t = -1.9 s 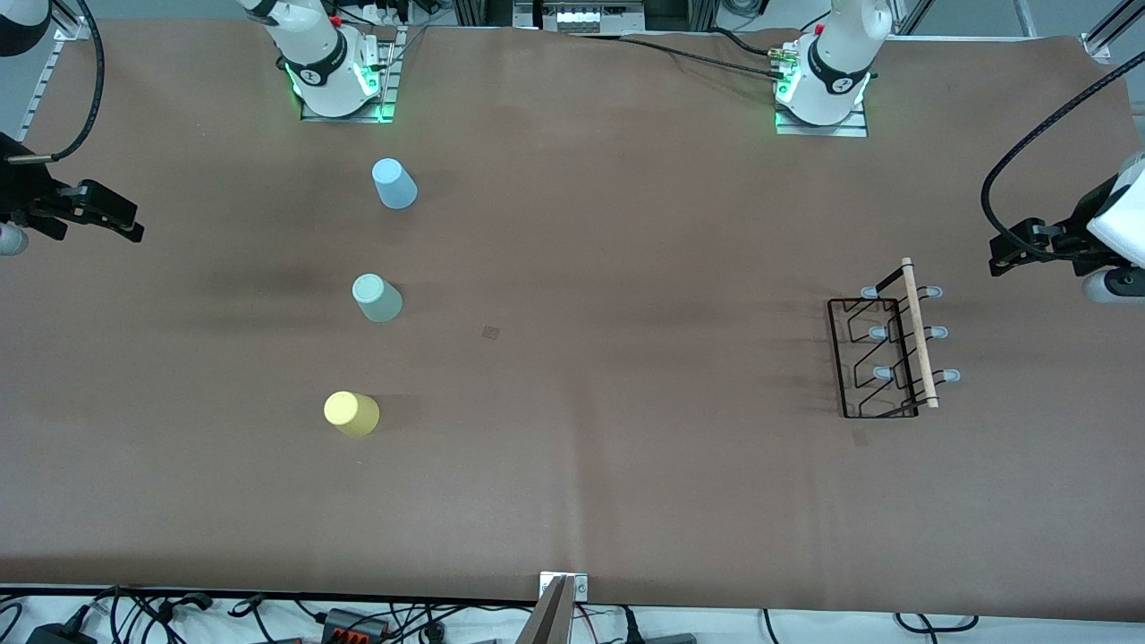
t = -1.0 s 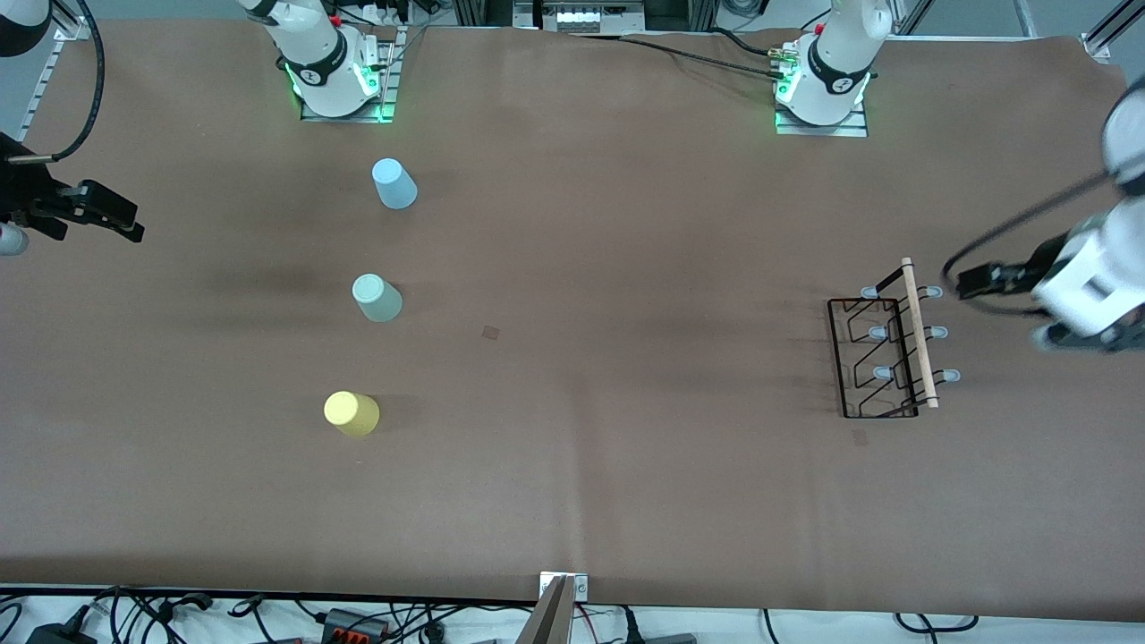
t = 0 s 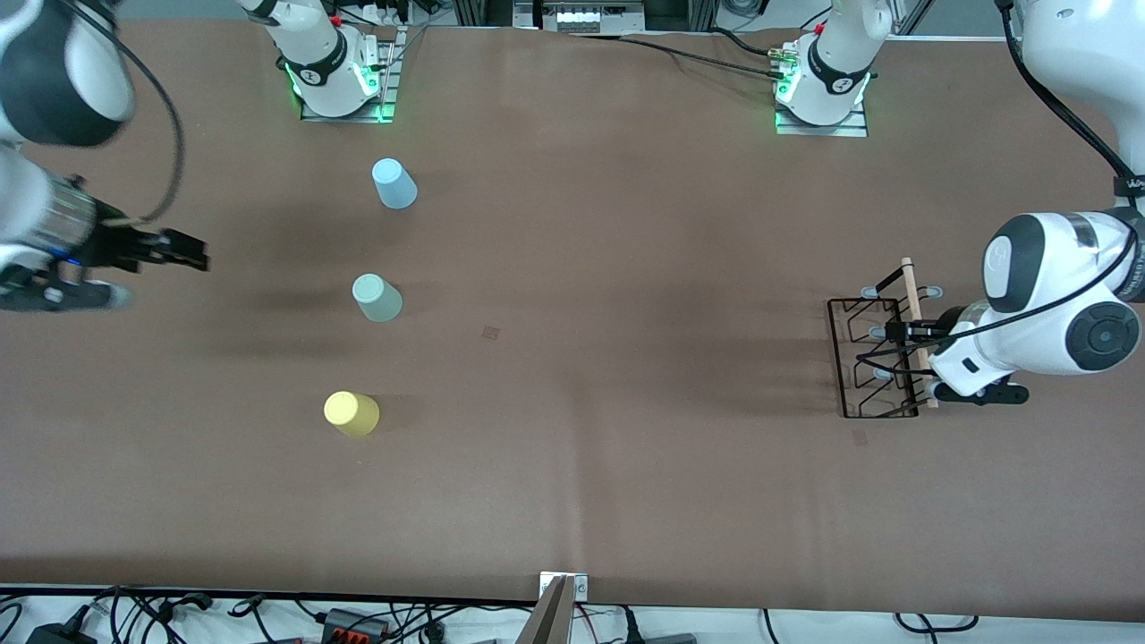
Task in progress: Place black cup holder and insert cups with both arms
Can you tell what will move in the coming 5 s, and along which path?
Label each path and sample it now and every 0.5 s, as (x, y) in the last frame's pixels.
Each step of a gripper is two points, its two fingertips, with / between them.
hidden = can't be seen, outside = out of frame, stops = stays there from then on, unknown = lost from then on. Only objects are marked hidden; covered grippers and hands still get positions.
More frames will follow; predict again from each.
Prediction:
black wire cup holder with wooden handle: (889, 345) (872, 343) (855, 341) (790, 327) (668, 301) (589, 314) (560, 322) (553, 315) stops
pale green cup: (376, 297) (376, 297) (376, 297) (376, 297) (376, 297) (376, 297) (370, 304) (361, 311) (384, 295) (430, 282) (476, 269)
robot's left gripper: (893, 332)/(945, 333) (899, 322)/(925, 323) (891, 316)/(900, 316) (804, 304)/(814, 304) (664, 259)/(674, 258) (571, 281)/(580, 280) (547, 290)/(555, 289) (534, 286)/(551, 285) (582, 318)/(619, 312) (706, 347)/(749, 344) (873, 343)/(930, 335)
robot's right gripper: (139, 267)/(203, 265) (262, 307)/(318, 302) (322, 308)/(372, 307) (335, 298)/(382, 298) (343, 293)/(388, 294) (348, 291)/(389, 293) (346, 297)/(379, 298) (331, 305)/(366, 305) (368, 286)/(404, 287) (462, 245)/(499, 248) (479, 246)/(515, 248)

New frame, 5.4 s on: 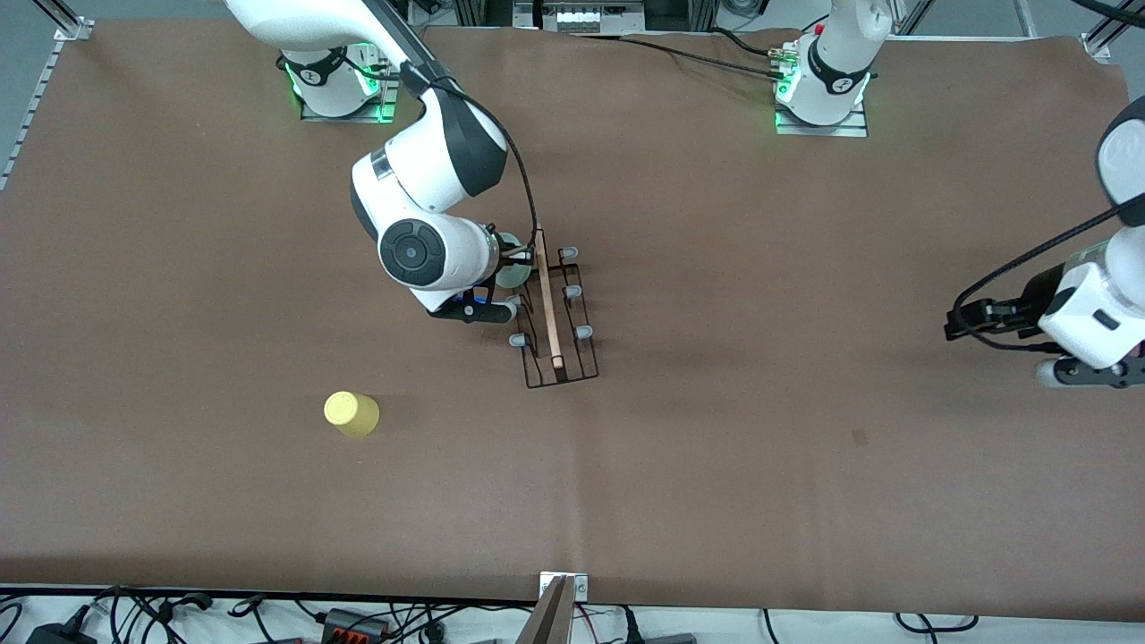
yellow cup: (351, 413) (351, 413) (351, 413) (349, 413) (347, 413) (349, 417) (406, 390) (447, 372) (486, 355) (521, 341) (522, 345)
robot's left gripper: (948, 334)/(1014, 333) (971, 336)/(1043, 336) (992, 314)/(1062, 313) (987, 305)/(1057, 304) (981, 300)/(1050, 293) stops
robot's right gripper: (486, 252)/(521, 254) (471, 269)/(521, 279) (321, 347)/(369, 371) (314, 390)/(360, 407) (314, 399)/(358, 412) (322, 410)/(354, 418) (378, 386)/(417, 387) (448, 347)/(487, 344) (491, 334)/(529, 331) (495, 338)/(532, 336) (468, 347)/(523, 345)

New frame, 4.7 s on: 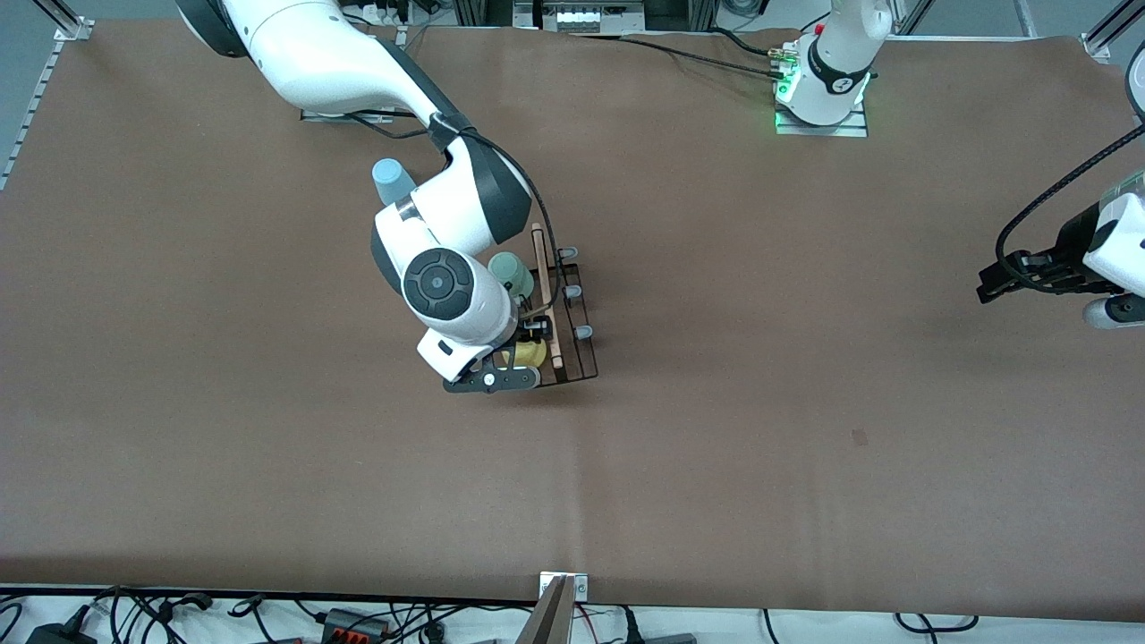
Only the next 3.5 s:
robot's right gripper: (492, 341)/(534, 338) (406, 350)/(466, 352) (288, 350)/(351, 357) (116, 335)/(178, 350) (41, 301)/(110, 310) (30, 293)/(103, 299) (62, 274)/(130, 279) (55, 238)/(125, 243)

